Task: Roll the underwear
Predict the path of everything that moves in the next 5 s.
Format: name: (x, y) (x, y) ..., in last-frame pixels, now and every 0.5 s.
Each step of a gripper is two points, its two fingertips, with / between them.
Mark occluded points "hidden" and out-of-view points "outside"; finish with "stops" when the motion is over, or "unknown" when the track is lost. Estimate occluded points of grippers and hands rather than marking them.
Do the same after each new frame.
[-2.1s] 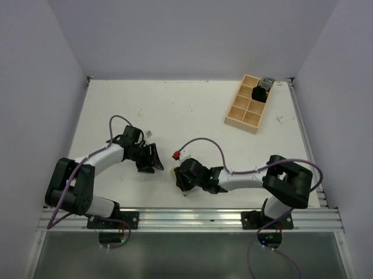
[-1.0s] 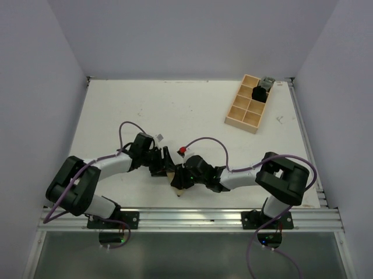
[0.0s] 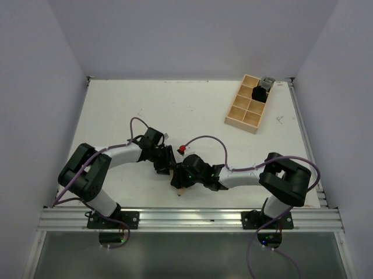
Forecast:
beige underwear: (178, 181) (178, 180) (178, 180) (179, 179) (184, 179) (187, 178) (181, 177) (181, 176) (184, 175) stops
robot's left gripper: (172, 173)/(179, 171) (163, 167)/(172, 164) (163, 171)/(171, 169) (168, 176)/(175, 175) (173, 175)/(180, 174) (177, 174)/(183, 173) (167, 170)/(176, 169) (166, 173)/(173, 172) (170, 171)/(176, 170) (173, 170)/(180, 169) (170, 168)/(177, 167)
robot's right gripper: (172, 183)/(179, 181) (177, 182)/(180, 181) (175, 182)/(177, 181) (174, 182)/(176, 182) (175, 182)/(181, 180) (181, 181)/(187, 179) (178, 179)/(181, 178) (175, 179)/(177, 179) (174, 179)/(179, 178) (181, 176)/(187, 175) (179, 176)/(182, 175)

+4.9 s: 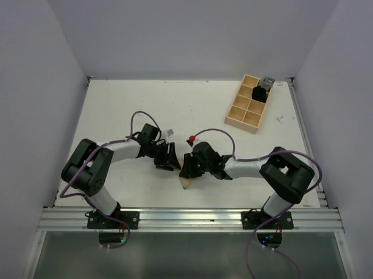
beige underwear: (185, 173) (178, 177) (179, 177) (180, 177) (179, 176) (178, 176) (178, 176) (178, 176) (180, 178) (180, 141) (181, 113)
robot's left gripper: (173, 169)/(180, 168) (169, 170)/(176, 169) (173, 172)/(175, 171) (173, 172)/(175, 171) (173, 171)/(175, 171) (173, 171)/(175, 171) (173, 171)/(175, 170) (174, 171)/(175, 170) (175, 149)/(181, 147) (167, 126)/(174, 123) (174, 117)/(180, 118)
robot's right gripper: (180, 176)/(183, 175) (175, 178)/(177, 178) (174, 180)/(176, 179) (180, 179)/(186, 178) (179, 178)/(187, 175) (174, 177)/(182, 174) (172, 176)/(180, 173) (175, 176)/(178, 175) (177, 177)/(180, 176) (183, 140)/(187, 139) (179, 114)/(183, 114)

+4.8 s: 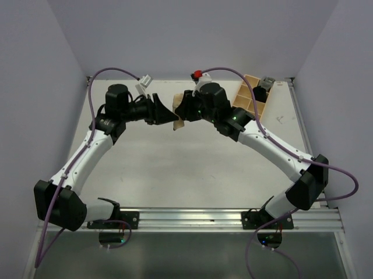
beige underwear: (179, 112) (183, 116) (181, 113) (180, 114) (192, 110) hidden hidden hidden hidden hidden hidden
robot's left gripper: (172, 117)/(178, 117) (178, 122)/(184, 123) (180, 128)/(184, 129) (179, 132)/(183, 133) (173, 139)/(178, 141) (166, 138)/(179, 140) (164, 140)/(177, 141) (165, 143)/(178, 143) (166, 144)/(178, 144) (166, 144)/(178, 143) (166, 139)/(178, 140)
robot's right gripper: (177, 110)/(181, 110) (181, 115)/(185, 114) (178, 114)/(182, 114) (178, 115)/(181, 115) (202, 102)/(206, 102) (240, 90)/(245, 90) (263, 88)/(267, 89) (260, 97)/(263, 97) (256, 103)/(259, 103) (251, 105)/(255, 105) (248, 105)/(259, 103)

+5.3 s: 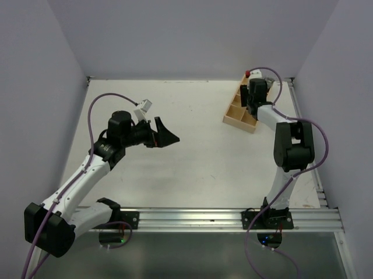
robot's right gripper: (247, 100)/(259, 98) (247, 85)/(259, 84) (238, 98)/(246, 97) (239, 102)/(248, 101) (244, 86)/(254, 85) (245, 102)/(253, 102) (246, 104)/(253, 105) (249, 102)/(257, 104) (251, 96)/(258, 99) stops

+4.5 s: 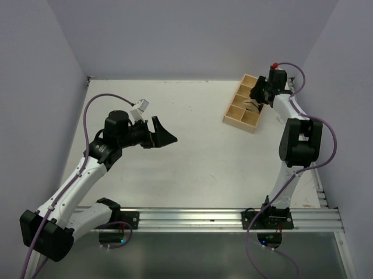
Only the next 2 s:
robot's left gripper: (163, 139)/(176, 138) (163, 133)/(176, 132) (157, 108)/(173, 108) (151, 106)/(168, 106) unknown
robot's right gripper: (251, 95)/(258, 98) (253, 95)/(260, 98) (253, 90)/(271, 99) (240, 111)/(257, 119) unknown

